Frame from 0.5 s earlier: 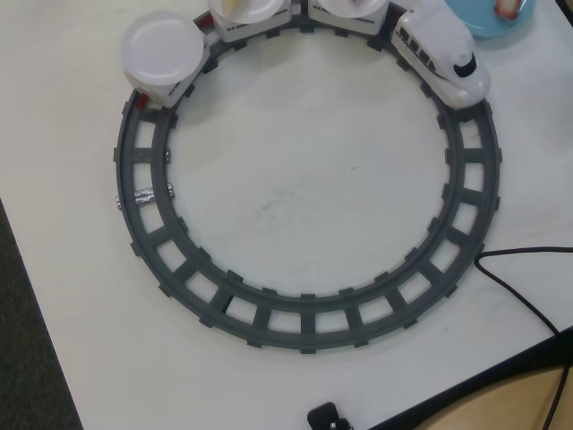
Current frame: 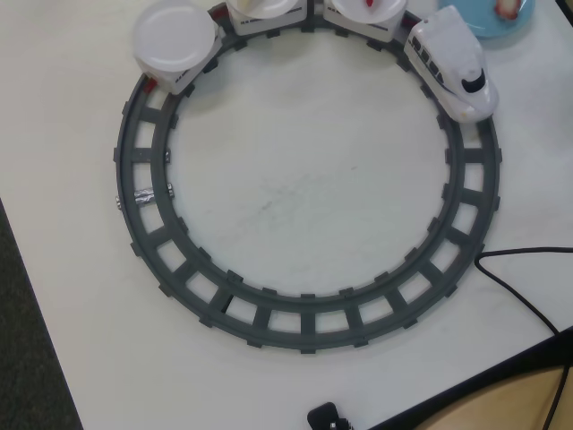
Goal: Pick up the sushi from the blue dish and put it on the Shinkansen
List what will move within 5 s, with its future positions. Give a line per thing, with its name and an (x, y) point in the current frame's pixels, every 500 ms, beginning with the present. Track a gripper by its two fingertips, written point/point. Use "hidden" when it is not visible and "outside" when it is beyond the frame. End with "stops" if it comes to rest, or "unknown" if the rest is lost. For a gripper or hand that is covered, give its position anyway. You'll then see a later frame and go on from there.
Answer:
white toy Shinkansen locomotive: (452, 64) (460, 81) (467, 97) (473, 114) (477, 132) (481, 150) (482, 168) (481, 185) (476, 201) (470, 217) (461, 234)
train car with white plate: (366, 7) (383, 13) (400, 18) (415, 26) (429, 36) (443, 46) (455, 59) (464, 73) (472, 88) (479, 103) (485, 120)
train car with white plate: (267, 3) (284, 2) (300, 1) (317, 1) (334, 2) (351, 4) (368, 7) (385, 11) (400, 17) (415, 25) (430, 35)
train car with white plate: (176, 44) (190, 33) (203, 22) (219, 15) (235, 10) (252, 5) (269, 3) (286, 1) (301, 1) (318, 1) (335, 2)
red tuna sushi: (370, 1) (387, 3) (403, 5) (419, 11) (433, 19) (447, 29) (458, 41) (468, 56) (477, 72) (484, 89) (490, 107)
yellow sushi: (245, 1) hidden hidden hidden hidden hidden hidden hidden (394, 1) (411, 4) (429, 11)

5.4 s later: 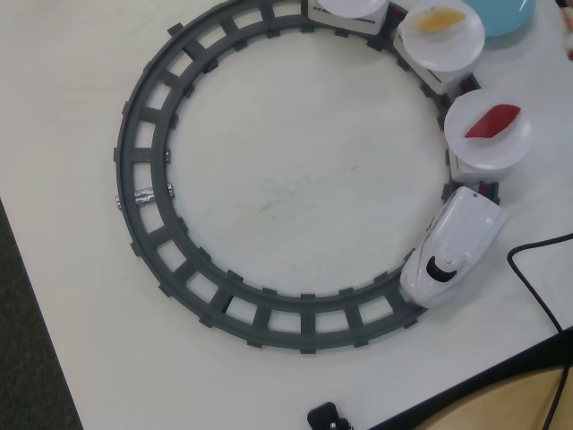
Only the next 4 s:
red and white shrimp sushi: (570, 36) (561, 64) (548, 68) (532, 56) (515, 43) (492, 35) (463, 29) (452, 37) (456, 52)
white toy Shinkansen locomotive: (453, 247) (441, 261) (427, 274) (412, 285) (396, 296) (379, 305) (360, 312) (339, 317) (318, 319)
train car with white plate: (487, 134) (488, 152) (486, 170) (482, 188) (477, 206) (470, 223) (460, 239) (450, 255) (436, 269)
train car with white plate: (441, 44) (452, 57) (462, 71) (470, 87) (478, 102) (483, 119) (486, 136) (488, 153) (486, 171)
train car with white plate: (349, 4) (366, 7) (383, 12) (399, 18) (414, 24) (428, 33) (441, 44) (453, 58) (463, 72)
red tuna sushi: (493, 122) (495, 140) (493, 159) (489, 178) (486, 197) (479, 214) (470, 231) (459, 249) (446, 264)
yellow sushi: (441, 20) (453, 33) (463, 48) (473, 64) (482, 80) (488, 97) (492, 114) (494, 133) (495, 151)
white robot gripper: outside (545, 82)/(564, 69) (535, 75)/(554, 61) (518, 63)/(537, 49) (501, 51)/(521, 36) (479, 42)/(498, 28) (453, 34)/(472, 23) (431, 39)/(463, 32) (455, 37)/(487, 41)

